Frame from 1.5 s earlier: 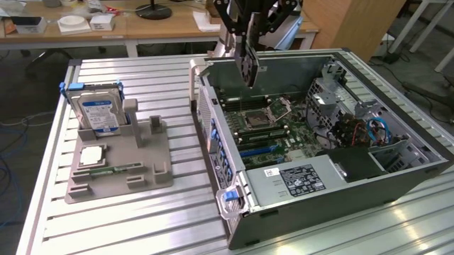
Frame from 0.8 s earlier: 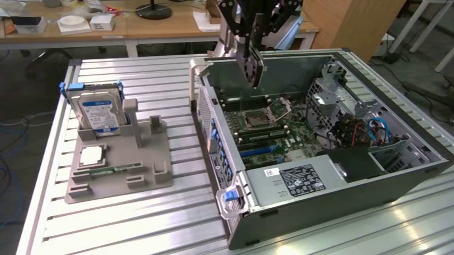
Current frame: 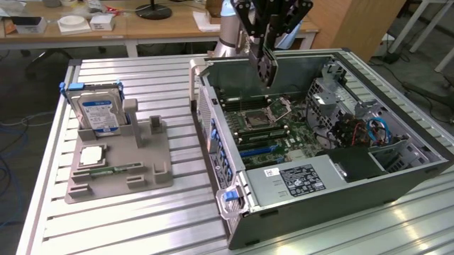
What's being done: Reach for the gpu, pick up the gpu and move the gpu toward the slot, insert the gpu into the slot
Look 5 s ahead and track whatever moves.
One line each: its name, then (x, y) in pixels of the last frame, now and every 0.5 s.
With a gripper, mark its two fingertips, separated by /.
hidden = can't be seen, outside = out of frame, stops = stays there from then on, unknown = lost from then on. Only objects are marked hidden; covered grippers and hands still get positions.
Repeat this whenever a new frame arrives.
graphics card: (262, 61) (267, 60) (272, 60) (277, 59) (282, 59) (287, 58) (297, 57) (301, 56) stops
gripper: (264, 55)/(256, 55) (271, 54)/(263, 55) (276, 54)/(268, 55) (280, 54)/(273, 55) (288, 54)/(280, 55) (293, 54)/(285, 55) (301, 54)/(293, 54) (309, 54)/(302, 54) stops

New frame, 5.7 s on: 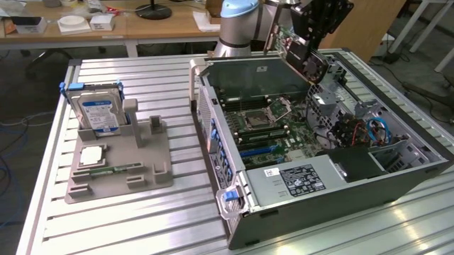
graphics card: (299, 55) (298, 55) (297, 55) (296, 55) (295, 55) (294, 55) (293, 55) (293, 55) stops

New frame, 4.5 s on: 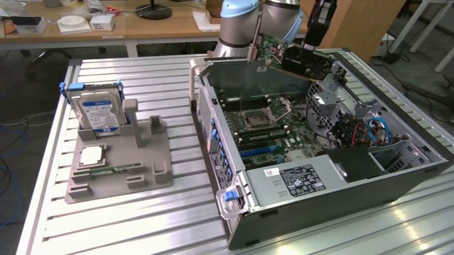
graphics card: (291, 57) (291, 58) (290, 61) (289, 65) (288, 68) (287, 72) (285, 75) (284, 79) (283, 83) (283, 86) (284, 88)
gripper: (304, 55)/(303, 59) (304, 56)/(303, 60) (304, 57)/(304, 61) (304, 62)/(304, 66) (302, 65)/(303, 69) (301, 68)/(302, 72) (299, 71)/(301, 76) (299, 76)/(301, 80) (298, 79)/(300, 84) (297, 81)/(299, 86) (296, 83)/(299, 88)

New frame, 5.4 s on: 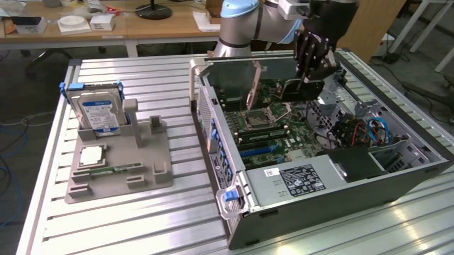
graphics card: (284, 90) (283, 93) (283, 97) (282, 100) (282, 103) (280, 107) (278, 109) (274, 112) (271, 115) (269, 118) (268, 121)
gripper: (298, 84)/(301, 89) (298, 86)/(302, 91) (298, 90)/(301, 95) (297, 93)/(300, 98) (295, 96)/(298, 101) (294, 100)/(297, 105) (292, 103)/(295, 108) (288, 106)/(291, 111) (283, 108)/(286, 113) (281, 111)/(283, 116) (280, 114)/(283, 120)

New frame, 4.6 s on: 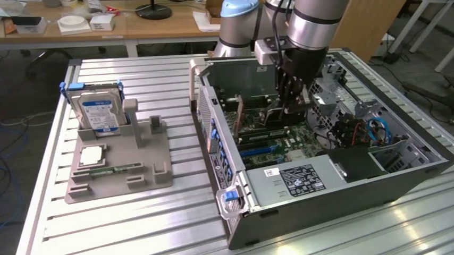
graphics card: (269, 118) (268, 122) (268, 125) (267, 127) (267, 129) (266, 130) (265, 131) (264, 132) stops
gripper: (281, 112)/(283, 117) (280, 115)/(282, 120) (280, 119)/(283, 124) (280, 121)/(282, 126) (279, 121)/(282, 127) (279, 124)/(281, 129) (277, 125)/(280, 130) (275, 127)/(278, 132) (273, 128)/(276, 133) stops

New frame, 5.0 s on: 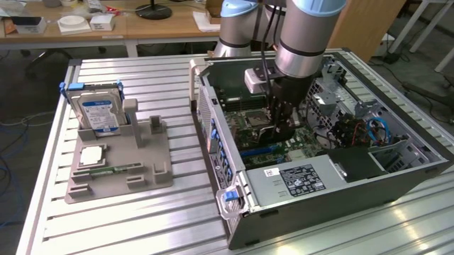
graphics card: (262, 135) (261, 136) (261, 137) (260, 138) (259, 139) (258, 140) (258, 140) stops
gripper: (273, 130)/(275, 135) (272, 130)/(274, 135) (272, 132)/(275, 137) (271, 133)/(273, 138) (269, 133)/(272, 138) (268, 133)/(271, 139) (267, 134)/(270, 140) stops

